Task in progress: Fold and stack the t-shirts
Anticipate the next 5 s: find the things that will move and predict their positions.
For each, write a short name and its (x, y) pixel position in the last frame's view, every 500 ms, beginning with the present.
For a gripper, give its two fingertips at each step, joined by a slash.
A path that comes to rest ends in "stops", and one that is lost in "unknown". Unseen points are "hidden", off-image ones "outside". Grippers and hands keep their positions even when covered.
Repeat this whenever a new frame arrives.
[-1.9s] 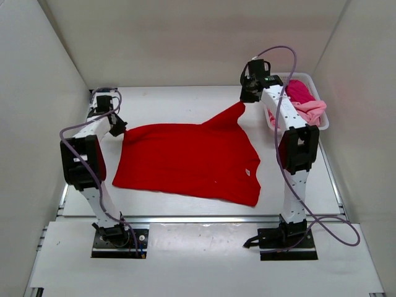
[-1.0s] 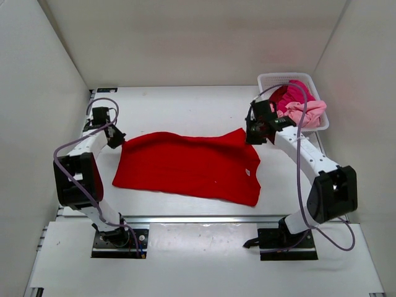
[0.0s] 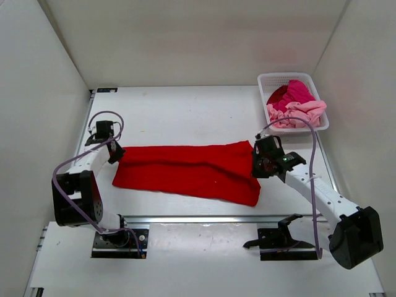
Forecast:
red t-shirt: (190, 171) (191, 174) (191, 174) (191, 174) (191, 174) (191, 174) (191, 174) (191, 174) (191, 174) (184, 166) (173, 152)
robot's left gripper: (119, 157)/(119, 157) (117, 160)/(119, 159) (124, 147)/(126, 146) (148, 154)/(148, 154) (155, 166)/(155, 166) (155, 170)/(155, 170) (155, 168)/(155, 168) (155, 161)/(155, 161) (157, 156)/(157, 156) (153, 172)/(153, 172) (159, 154)/(159, 154)
robot's right gripper: (252, 174)/(253, 174) (251, 188)/(253, 188) (256, 181)/(258, 181) (239, 163)/(244, 163) (234, 165)/(238, 166) (230, 166)/(231, 166) (224, 182)/(225, 182) (217, 191)/(221, 191) (227, 178)/(229, 178) (235, 166)/(237, 167) (196, 111)/(203, 114)

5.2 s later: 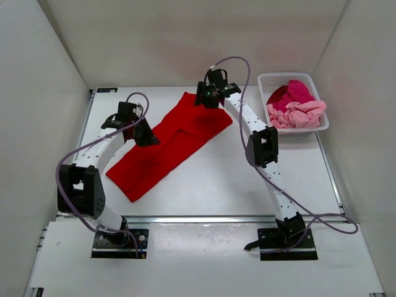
red t-shirt: (169, 145) (169, 145) (169, 145) (169, 145) (169, 145) (173, 148) (194, 158) (198, 160) (198, 159) (198, 155) (197, 152)
robot's left gripper: (159, 142)/(159, 142) (155, 138)/(156, 138) (154, 141)/(156, 141) (143, 142)/(144, 141) (143, 129)/(145, 129) (144, 129)/(146, 128) (153, 150)/(163, 147) (159, 156)/(168, 153) (171, 136)/(180, 131) (171, 118)/(179, 114) (178, 104)/(183, 101)
robot's right gripper: (194, 106)/(204, 107) (172, 127)/(179, 125) (216, 169)/(222, 168) (179, 187)/(188, 186) (148, 182)/(158, 184) (159, 184)/(160, 185) (216, 195)/(217, 195) (226, 195)/(234, 198) (223, 192)/(231, 194) (223, 183)/(231, 186) (224, 178)/(231, 181)

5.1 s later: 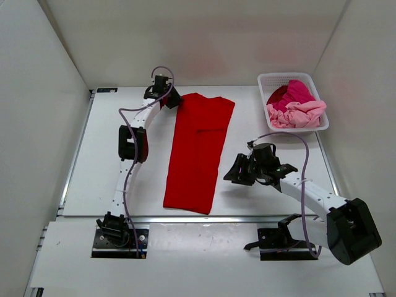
red t-shirt: (197, 152) (197, 152) (197, 152) (197, 152) (197, 152) (197, 152) (197, 152) (197, 154) (199, 156) (201, 143) (202, 139)
robot's left gripper: (178, 104)/(182, 101) (156, 96)/(166, 89) (155, 164)/(163, 161) (151, 206)/(162, 201) (160, 202)/(168, 198) (165, 204)/(166, 203) (166, 204)/(166, 204) (167, 207)/(167, 207) (172, 190)/(172, 190) (178, 148)/(178, 148) (178, 141)/(178, 141)
robot's right gripper: (225, 178)/(232, 181) (220, 182)/(228, 184) (222, 206)/(228, 207) (214, 211)/(221, 212) (207, 209)/(214, 210) (206, 209)/(209, 209) (207, 210)/(212, 211) (209, 211)/(210, 212) (223, 196)/(224, 196) (228, 151)/(229, 152) (226, 144)/(227, 144)

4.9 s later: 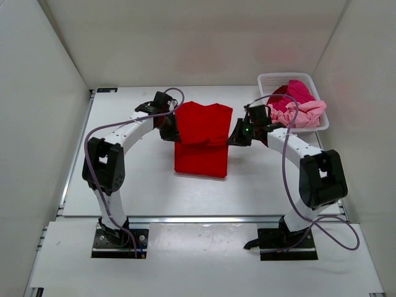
red t-shirt: (202, 139) (202, 139) (202, 139) (202, 139) (202, 139) (201, 139) (201, 140) (201, 140) (199, 144) (199, 154) (201, 152)
robot's left gripper: (179, 141)/(179, 141) (172, 138)/(181, 135) (186, 151)/(186, 151) (177, 176)/(178, 175) (184, 156)/(184, 156) (184, 169)/(185, 168) (172, 164)/(180, 160) (172, 173)/(180, 169) (176, 173)/(176, 173) (167, 196)/(167, 196) (176, 142)/(176, 142)
robot's right gripper: (227, 142)/(228, 143) (222, 135)/(227, 137) (217, 149)/(219, 149) (218, 178)/(219, 178) (217, 176)/(218, 176) (218, 167)/(219, 168) (219, 169)/(221, 170) (219, 175)/(226, 177) (218, 176)/(219, 176) (217, 203)/(218, 203) (224, 142)/(225, 142)

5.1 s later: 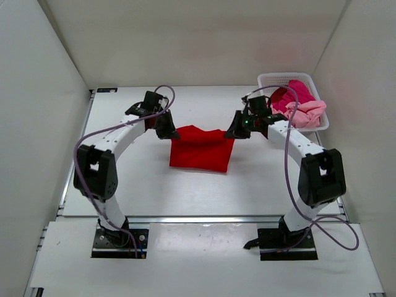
red t-shirt: (201, 149) (202, 144) (201, 143) (199, 143) (199, 144) (199, 144) (199, 144) (199, 144) (189, 139) (158, 120) (149, 114)
robot's left gripper: (179, 137)/(179, 137) (181, 128)/(182, 128) (180, 122)/(180, 122) (180, 161)/(180, 161) (168, 149)/(184, 144) (160, 156)/(176, 152) (159, 151)/(176, 151) (196, 138)/(196, 138) (193, 150)/(193, 150) (145, 115)/(145, 115) (147, 99)/(147, 99)
robot's right gripper: (225, 136)/(227, 136) (226, 129)/(228, 129) (227, 127)/(228, 127) (222, 156)/(223, 156) (217, 149)/(226, 151) (229, 177)/(249, 178) (237, 178)/(257, 180) (251, 180)/(253, 180) (247, 181)/(248, 181) (242, 175)/(243, 176) (239, 175)/(240, 176)

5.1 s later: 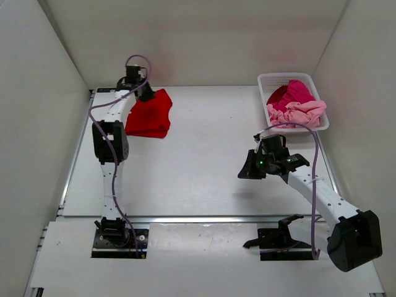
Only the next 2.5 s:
red t-shirt: (148, 114) (147, 113) (126, 105) (108, 106) (102, 106) (102, 106)
robot's left gripper: (155, 97)/(155, 97) (161, 116)/(161, 116) (139, 105)/(139, 105) (120, 107)/(120, 107) (138, 93)/(150, 83) (175, 131)/(191, 125)
robot's right gripper: (238, 176)/(240, 176) (241, 171)/(242, 172) (235, 177)/(236, 177) (235, 178)/(237, 179) (235, 180)/(238, 181) (238, 182)/(252, 185)

